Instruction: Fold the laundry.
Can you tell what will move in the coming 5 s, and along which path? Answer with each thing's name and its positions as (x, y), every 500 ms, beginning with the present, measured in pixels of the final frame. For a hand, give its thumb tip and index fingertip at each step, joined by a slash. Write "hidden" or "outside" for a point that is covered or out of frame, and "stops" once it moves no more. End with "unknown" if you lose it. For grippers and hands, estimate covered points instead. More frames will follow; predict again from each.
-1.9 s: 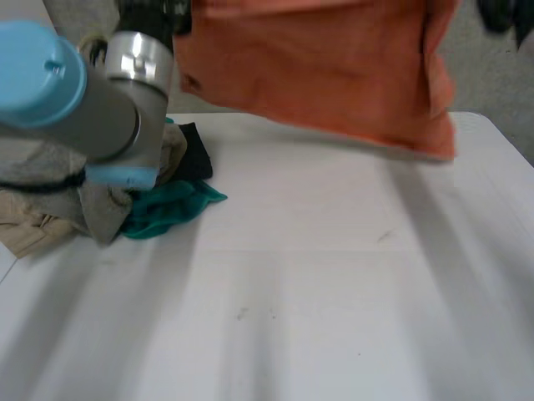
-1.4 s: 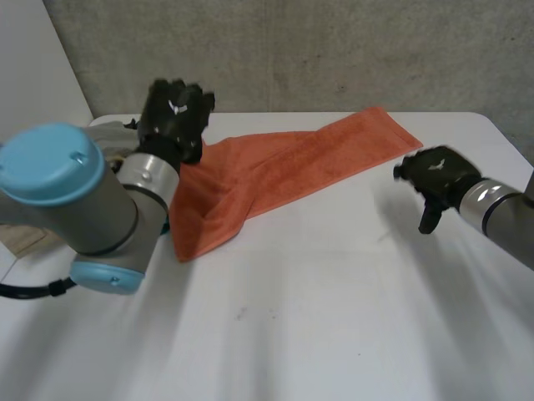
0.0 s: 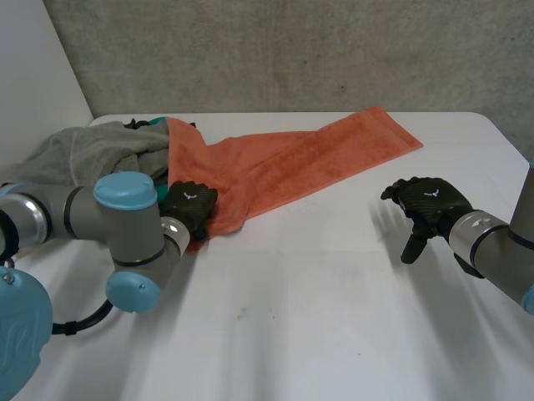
orange towel: (277, 170) (279, 160) (271, 156) (262, 152) (250, 142) (264, 146) (271, 146) (263, 133) (282, 155) (293, 184) (268, 171)
left robot hand: (201, 238)/(211, 216) (199, 190)/(209, 173) (199, 117)/(212, 101) (200, 44)/(216, 29) (200, 7)/(215, 0) (125, 46)/(138, 23) (138, 35)/(149, 16) (159, 17)/(169, 5) (215, 69)/(230, 43) (236, 57)/(258, 26) (216, 43)/(235, 13)
right robot hand: (407, 260)/(384, 196) (411, 251)/(389, 187) (409, 228)/(394, 164) (407, 205)/(400, 140) (375, 203)/(369, 164) outside outside outside (422, 172)/(404, 111) (345, 182)/(333, 159) (421, 135)/(410, 120)

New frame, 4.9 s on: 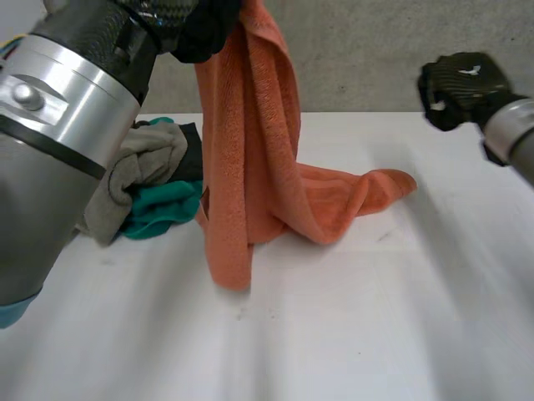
orange towel: (271, 170) (256, 175) (259, 189) (330, 238) (342, 252) (342, 255) (342, 254) (337, 180) (328, 67) (342, 200) (355, 219)
left robot hand: (217, 46)/(236, 15) (212, 33)/(232, 7) (210, 41)/(230, 18) (220, 131)/(234, 107) (210, 173)/(221, 151) (201, 188)/(212, 165) (193, 181)/(204, 160) (177, 116)/(187, 103) (153, 40)/(162, 36) (197, 216)/(209, 196) (185, 237)/(199, 219)
right robot hand: (439, 124)/(428, 109) (351, 180)/(339, 163) (294, 231)/(279, 211) (357, 257)/(341, 232) (438, 229)/(402, 165) (446, 245)/(400, 201) (447, 257)/(419, 223) (441, 248)/(426, 225) outside (494, 226)/(482, 207) (532, 272)/(521, 256)

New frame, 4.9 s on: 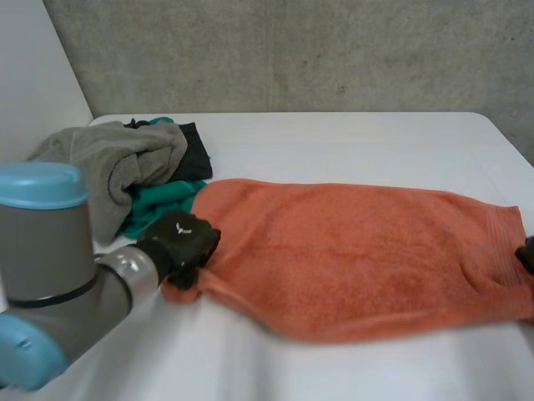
orange towel: (359, 257) (338, 67) (334, 170) (355, 269) (363, 222) (367, 231) (379, 234) (388, 240) (354, 239) (334, 237) (304, 231)
left robot hand: (191, 283)/(206, 263) (161, 54)/(171, 44) (197, 187)/(208, 169) (167, 322)/(192, 297) (209, 185)/(219, 167) (220, 189)/(236, 129) (217, 207)/(237, 140) (210, 216)/(232, 140) (214, 210)/(233, 131) (225, 215)/(246, 135) (203, 219)/(220, 136)
right robot hand: (532, 272)/(521, 256) outside (489, 190)/(477, 172) (532, 288)/(532, 267) (510, 199)/(496, 180) (530, 219)/(515, 154) outside outside (397, 240)/(366, 174) (411, 274)/(389, 233) (270, 263)/(246, 235)

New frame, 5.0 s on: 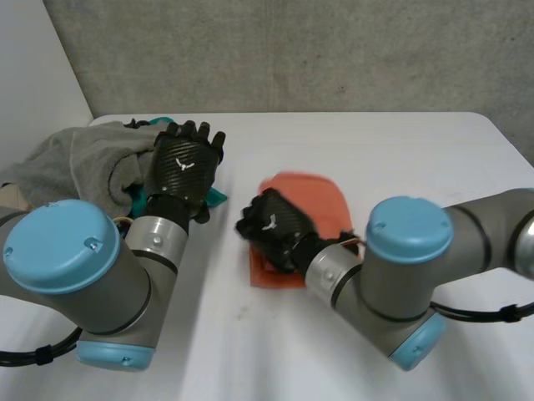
orange towel: (304, 231) (304, 238) (304, 238) (304, 238) (298, 235) (329, 218) (385, 192) (487, 177) (507, 179) stops
grey towel: (98, 171) (98, 171) (98, 171) (98, 171) (98, 171) (98, 171) (98, 171) (98, 171) (98, 171) (98, 171) (124, 146)
left robot hand: (203, 219)/(220, 136) (266, 215)/(281, 136) (265, 268)/(280, 203) (273, 215)/(311, 133) (276, 221)/(318, 136) (279, 219)/(322, 133) (280, 212)/(323, 124) (283, 208)/(325, 122) (283, 210)/(326, 123) (157, 146)/(175, 63) (142, 113)/(154, 69)
right robot hand: (270, 263)/(246, 235) (342, 227)/(321, 156) (341, 259)/(330, 198) (361, 292)/(345, 226) (337, 267)/(329, 204) (358, 225)/(358, 178) (409, 171)/(416, 150) outside outside (397, 182)/(370, 111) (413, 245)/(381, 175)

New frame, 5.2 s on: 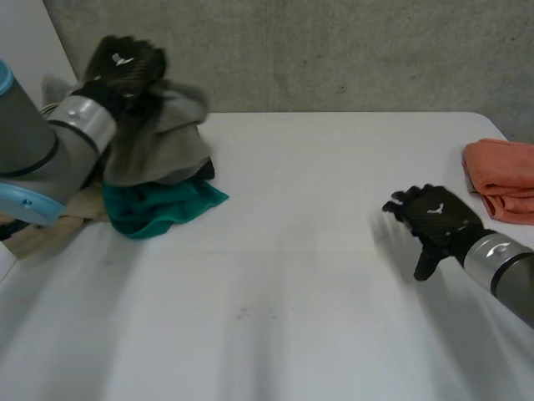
grey towel: (138, 134) (355, 267) (355, 268) (355, 260) (346, 224) (295, 230) (300, 226) (316, 260) (325, 287) (335, 222) (325, 111)
left robot hand: (150, 104)/(162, 79) (303, 234)/(349, 145) (264, 259)/(295, 208) (231, 265)/(250, 243) (219, 207)/(237, 182) (210, 206)/(226, 178) (198, 226)/(214, 201) (201, 237)/(215, 214) (200, 251)/(214, 229) (196, 194)/(208, 174) (188, 114)/(197, 97)
right robot hand: (421, 276)/(386, 207) (453, 227)/(429, 154) (444, 281)/(414, 216) (444, 287)/(412, 236) (455, 143)/(433, 109) (382, 147)/(349, 79) (363, 187)/(339, 150) (375, 252)/(341, 199) (383, 274)/(333, 220) (393, 179)/(364, 150) (448, 82)/(437, 61)

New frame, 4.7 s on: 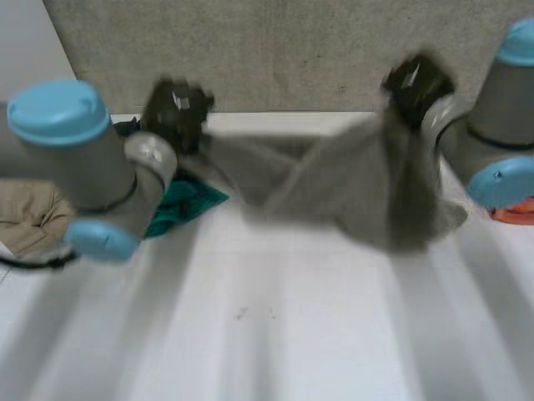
grey towel: (342, 177) (313, 67) (313, 207) (313, 208) (313, 209) (313, 212) (313, 214) (313, 214) (313, 214) (317, 225) (327, 251)
left robot hand: (195, 150)/(206, 131) (184, 90)/(190, 74) (192, 261)/(206, 240) (183, 258)/(201, 227) (174, 255)/(195, 215) (169, 263)/(193, 223) (164, 274)/(191, 236) (168, 271)/(194, 229) (174, 262)/(194, 228) (176, 262)/(192, 243) (171, 292)/(189, 271)
right robot hand: (402, 121)/(390, 100) (479, 55)/(469, 35) (460, 251)/(444, 231) (451, 255)/(431, 231) (442, 259)/(419, 232) (461, 246)/(442, 223) (487, 230)/(473, 211) (483, 234)/(468, 215) (480, 238)/(466, 218) (486, 246)/(472, 226) (503, 265)/(488, 245)

